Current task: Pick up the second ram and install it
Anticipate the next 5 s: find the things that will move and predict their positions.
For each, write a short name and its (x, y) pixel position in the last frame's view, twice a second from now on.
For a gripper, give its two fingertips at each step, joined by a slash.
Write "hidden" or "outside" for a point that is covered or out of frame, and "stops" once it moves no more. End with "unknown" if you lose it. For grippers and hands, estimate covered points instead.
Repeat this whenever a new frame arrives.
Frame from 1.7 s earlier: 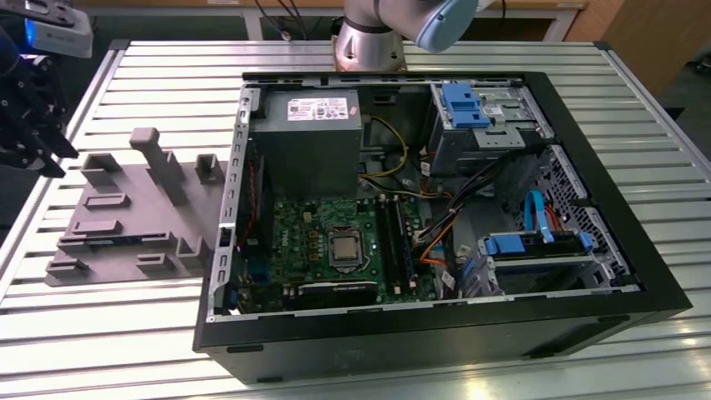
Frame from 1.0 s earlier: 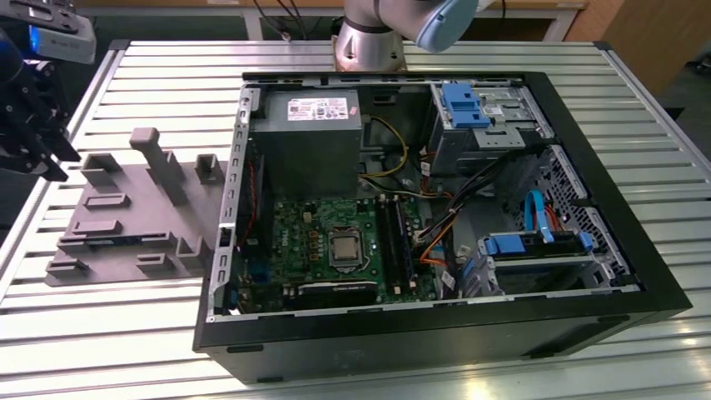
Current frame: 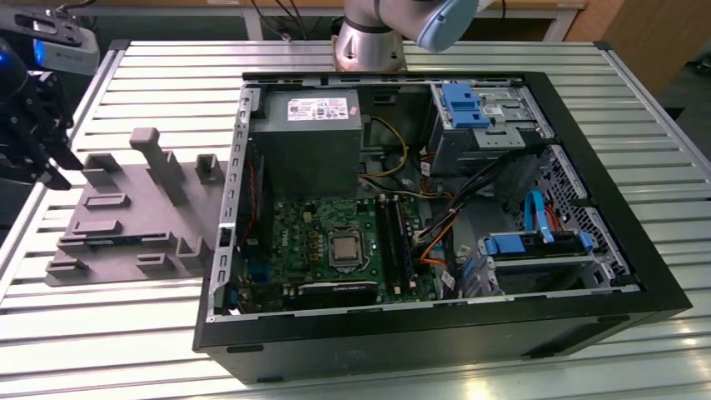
gripper: (76, 180)/(65, 199) (79, 186)/(69, 204) (83, 191)/(74, 209) (87, 196)/(77, 215) (90, 202)/(81, 220) (92, 207)/(84, 225) (94, 212)/(86, 230) (96, 216)/(89, 235) (99, 221)/(92, 239) (103, 225)/(96, 244) (106, 229)/(100, 247)

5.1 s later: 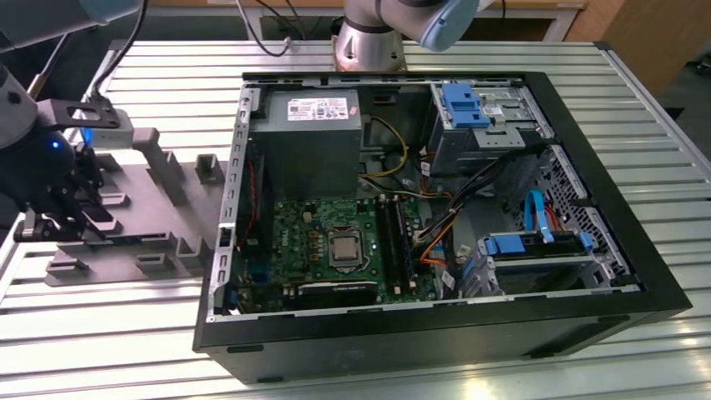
gripper: (107, 230)/(100, 248) (110, 234)/(104, 251) (111, 234)/(105, 252) (111, 236)/(105, 254) (112, 238)/(107, 256) (113, 237)/(107, 254) (115, 240)/(110, 257) stops

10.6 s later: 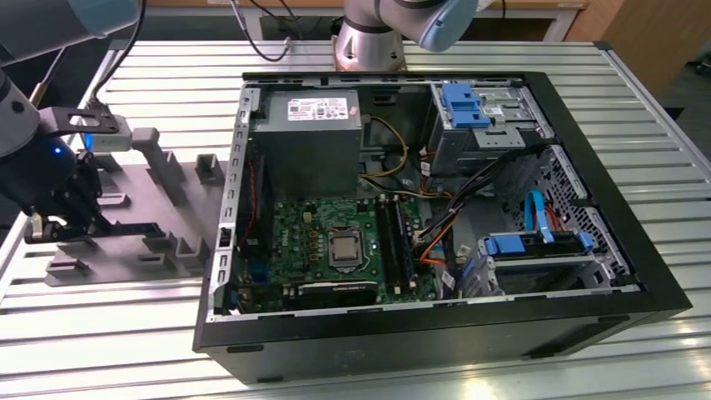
RAM stick: (104, 231) (104, 230) (102, 229) (100, 227) (98, 225) (96, 223) (94, 221) (93, 219) (92, 217) stops
gripper: (106, 239)/(106, 242) (106, 239)/(105, 241) (105, 237)/(104, 240) (103, 235)/(102, 238) (101, 233)/(100, 236) (99, 231)/(98, 234) (97, 230)/(96, 232) (95, 228)/(94, 231) (94, 227)/(93, 229) (92, 225)/(91, 228) (90, 223)/(89, 225)

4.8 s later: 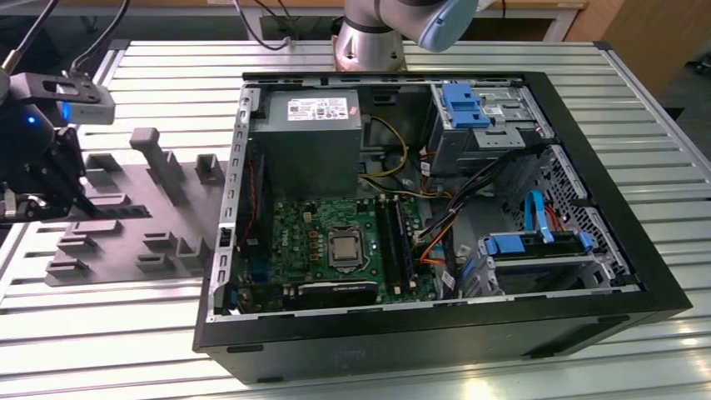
RAM stick: (90, 213) (87, 210) (83, 206) (78, 200) (72, 193) (67, 186) (61, 180) (56, 174) (50, 168) (43, 160) (36, 153)
gripper: (91, 224)/(90, 227) (88, 221)/(86, 223) (83, 216)/(82, 219) (78, 211)/(77, 214) (72, 206)/(71, 209) (66, 200)/(65, 203) (60, 194)/(59, 197) (54, 188)/(53, 191) (48, 182)/(47, 185) (42, 177)/(41, 180) (36, 171)/(34, 174)

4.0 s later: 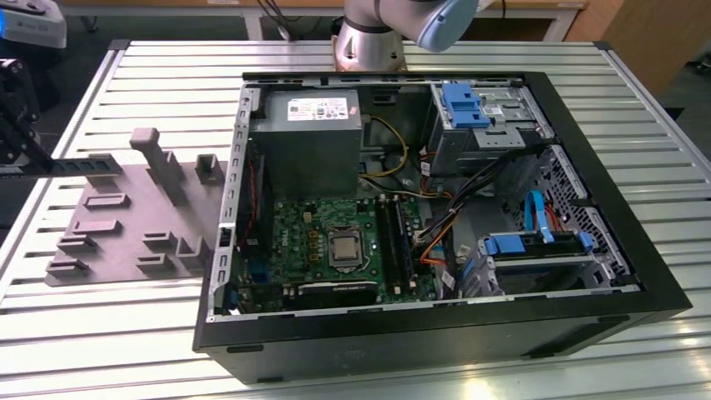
RAM stick: (50, 168) (43, 160) (36, 153) (29, 145) (23, 137) (16, 128) (9, 119) (3, 112) (4, 112) (7, 112) (12, 112)
gripper: (48, 182)/(47, 185) (42, 177)/(41, 180) (36, 171)/(34, 174) (28, 163)/(26, 166) (20, 155)/(19, 158) (12, 146)/(10, 149) (3, 136)/(1, 139) outside (0, 131)/outside (4, 131)/(3, 134) (9, 130)/(7, 133)

